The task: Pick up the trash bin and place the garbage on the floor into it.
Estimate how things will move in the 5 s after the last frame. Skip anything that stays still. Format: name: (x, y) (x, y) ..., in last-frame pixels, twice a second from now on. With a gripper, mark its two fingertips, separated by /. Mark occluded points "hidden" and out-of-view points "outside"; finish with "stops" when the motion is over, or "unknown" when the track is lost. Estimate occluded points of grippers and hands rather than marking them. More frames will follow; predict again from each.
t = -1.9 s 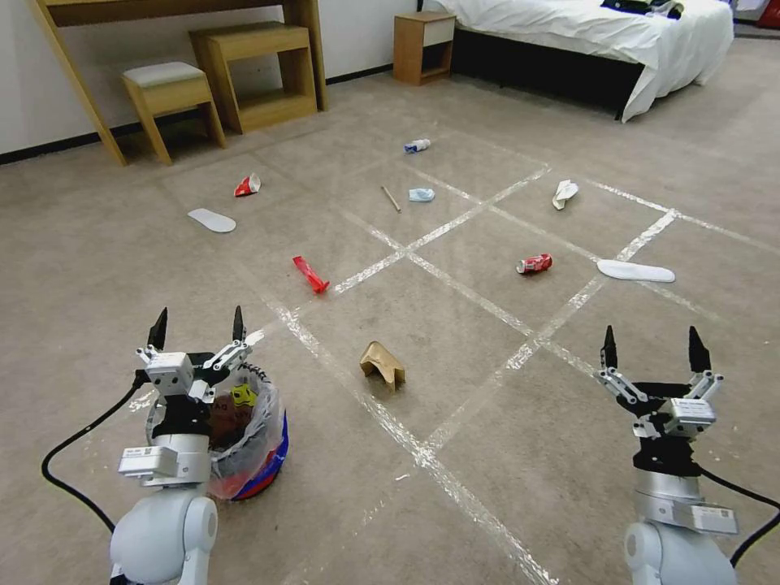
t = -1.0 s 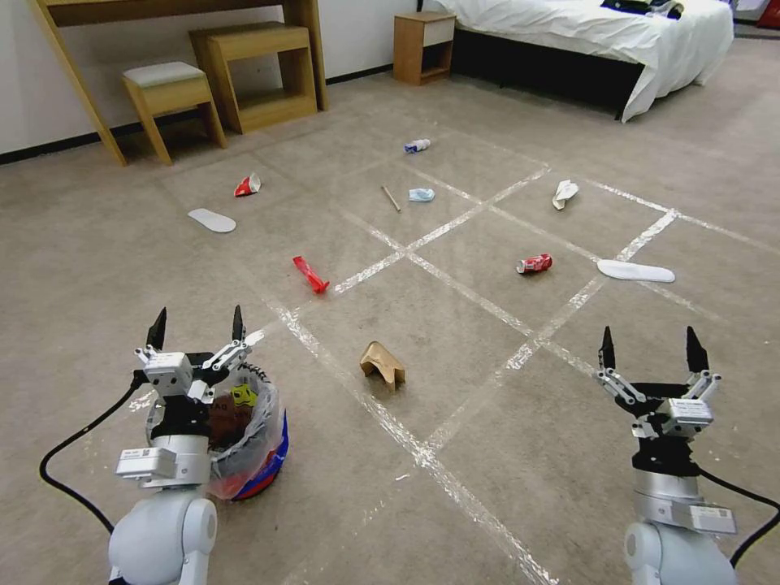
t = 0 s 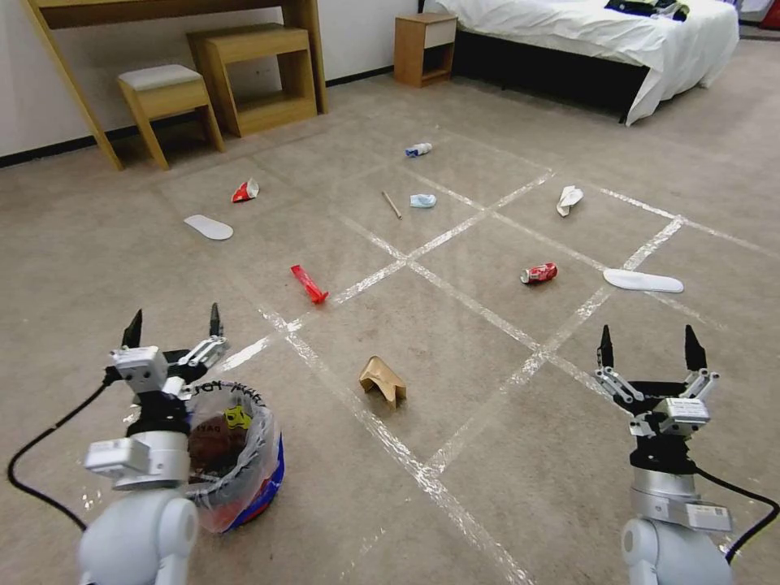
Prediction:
trash bin with plastic liner: (210, 457) (210, 457) (210, 457) (210, 457) (210, 458) (211, 459) (212, 459) (215, 453) (218, 450) (233, 459) (238, 459)
robot's left gripper: (144, 315)/(215, 307) (59, 372)/(139, 354) (80, 430)/(147, 405) (125, 438)/(179, 415) (129, 444)/(180, 422) (125, 462)/(175, 437) (138, 469)/(177, 449) (159, 465)/(171, 459) (172, 465)/(172, 465) (182, 464)/(183, 464) (185, 445)/(186, 445)
robot's right gripper: (690, 330)/(608, 330) (697, 326)/(613, 326) (698, 329)/(615, 328) (701, 331)/(617, 330) (706, 331)/(621, 330) (708, 330)/(622, 329) (711, 329)/(625, 327) (711, 329)/(626, 327) (720, 327)/(634, 325) (728, 325)/(640, 322) (738, 321)/(646, 318)

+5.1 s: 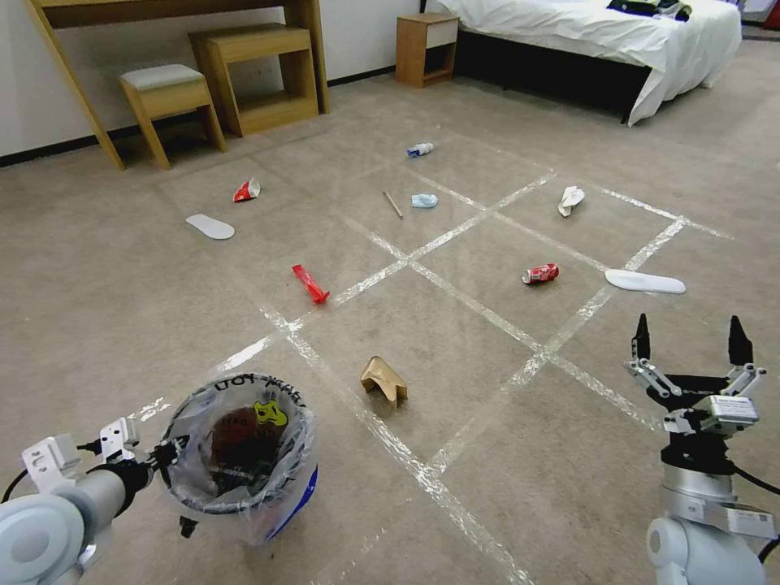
trash bin with plastic liner: (239, 458) (222, 441) (180, 435) (173, 435) (175, 434) (177, 433) stops
brown paper bag: (384, 380) (384, 380) (384, 380) (383, 388) (384, 415) (384, 443) (385, 468) (385, 479) (385, 490) stops
robot's left gripper: (186, 439)/(186, 439) (164, 433)/(164, 433) (117, 426)/(118, 426) (110, 426)/(110, 426) (113, 426)/(113, 426) (115, 426)/(115, 426) (116, 426)/(116, 426) (115, 425)/(115, 425) (114, 428)/(114, 428) (125, 422)/(125, 422) (120, 427)/(120, 427)
robot's right gripper: (737, 322)/(645, 319) (734, 321)/(641, 319) (733, 320)/(640, 319) (730, 320)/(638, 319) (726, 320)/(635, 319) (721, 320)/(632, 319) (721, 319)/(632, 318) (719, 313)/(629, 314) (644, 262)/(575, 279) (475, 342)/(437, 379) (397, 400)/(371, 446)

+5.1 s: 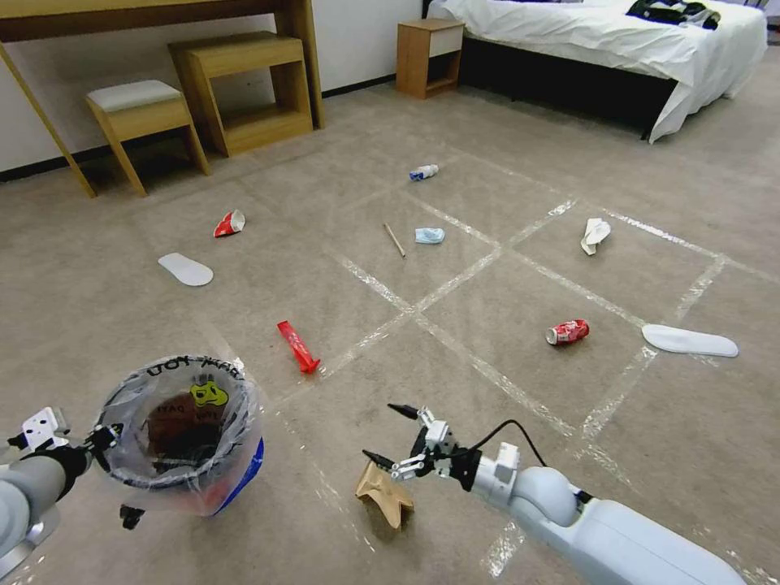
trash bin with plastic liner: (180, 436) (180, 438) (182, 440) (184, 441) (187, 441) (192, 443) (195, 443) stops
robot's left gripper: (119, 428)/(120, 428) (118, 432)/(119, 431) (122, 430)/(122, 430) (126, 430)/(126, 430) (127, 432)/(127, 432) (131, 432)/(131, 432) (135, 433)/(136, 433) (141, 433)/(141, 433) stops
robot's right gripper: (390, 407)/(365, 452) (387, 417)/(371, 465) (397, 433)/(385, 482) (392, 440)/(380, 490) (386, 446)/(374, 497) (391, 452)/(378, 501) (394, 459)/(380, 506) (402, 477)/(387, 524) (398, 481)/(382, 529) (393, 488)/(381, 524) (385, 488)/(380, 499)

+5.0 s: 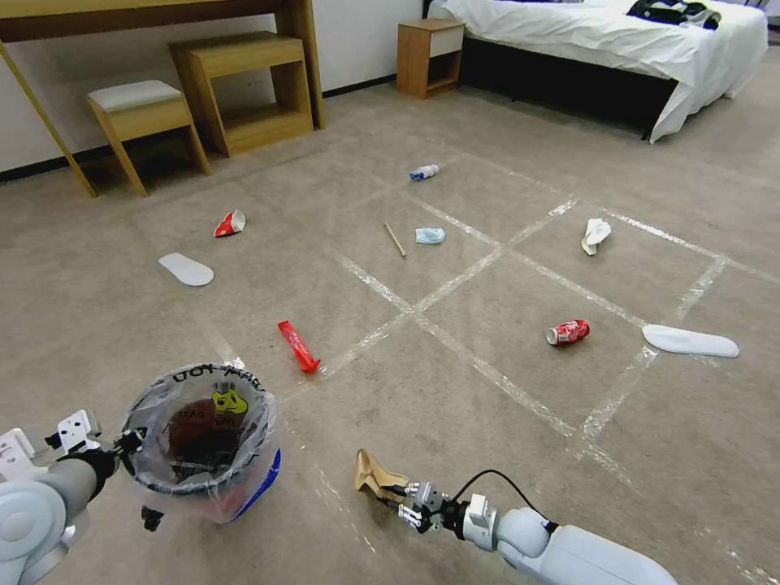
brown paper bag: (380, 478) (384, 463) (385, 459) (385, 462) (385, 463) (385, 464) (385, 465) (384, 465) (384, 463) (384, 463) (371, 463)
robot's right gripper: (385, 488)/(380, 499) (381, 464)/(379, 468) (382, 450)/(377, 459) (396, 453)/(377, 482) (405, 451)/(380, 487) (410, 455)/(385, 489) (399, 454)/(374, 490) (398, 457)/(373, 492) (403, 467)/(378, 503) (401, 460)/(375, 494) (378, 450)/(353, 484)

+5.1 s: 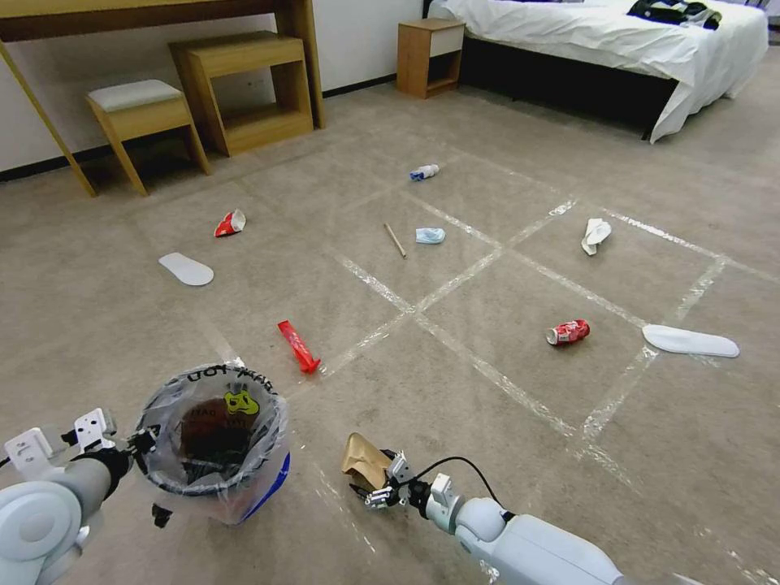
trash bin with plastic liner: (213, 444) (214, 440) (214, 436) (214, 435) (216, 433) (221, 434) stops
brown paper bag: (368, 463) (369, 457) (369, 441) (388, 374) (404, 281) (346, 296) (269, 339) (209, 375) (216, 388) (224, 400) (231, 437)
robot's left gripper: (157, 429)/(157, 429) (159, 425)/(159, 424) (158, 421)/(159, 421) (158, 420)/(158, 419) (157, 417)/(157, 417) (167, 420)/(167, 420) stops
robot's right gripper: (377, 450)/(351, 484) (376, 454)/(363, 470) (376, 445)/(375, 445) (394, 380)/(394, 380) (423, 301)/(422, 301) (341, 280)/(340, 281) (255, 340)/(254, 341) (225, 382)/(225, 383) (218, 399)/(218, 400) (241, 381)/(229, 406) (250, 378)/(225, 434)

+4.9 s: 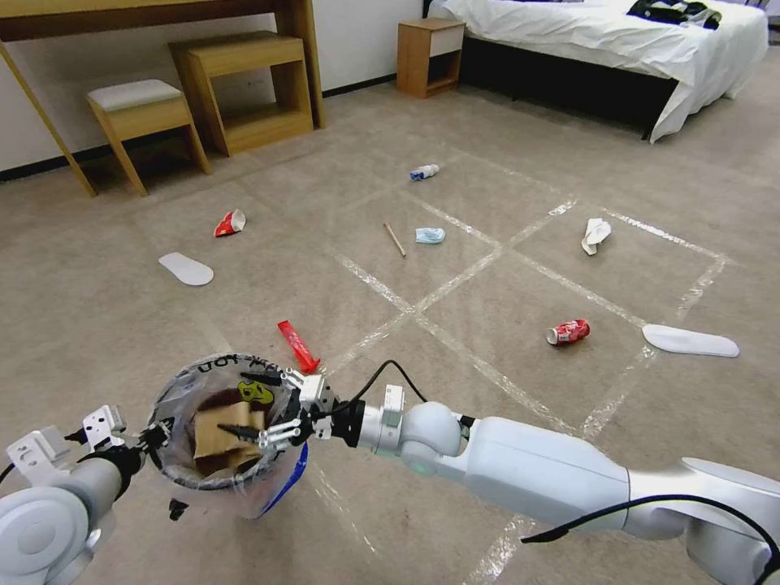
brown paper bag: (228, 436) (231, 438) (228, 440) (227, 441) (228, 440) (241, 436) stops
robot's right gripper: (247, 375)/(225, 423) (251, 358)/(221, 419) (318, 229)/(279, 277) (456, 189)/(408, 217) (606, 247)/(544, 255) (654, 316)/(584, 311) (656, 331)/(583, 325) (657, 344)/(582, 338) (653, 348)/(579, 342) (643, 345)/(571, 339) (640, 344)/(568, 338)

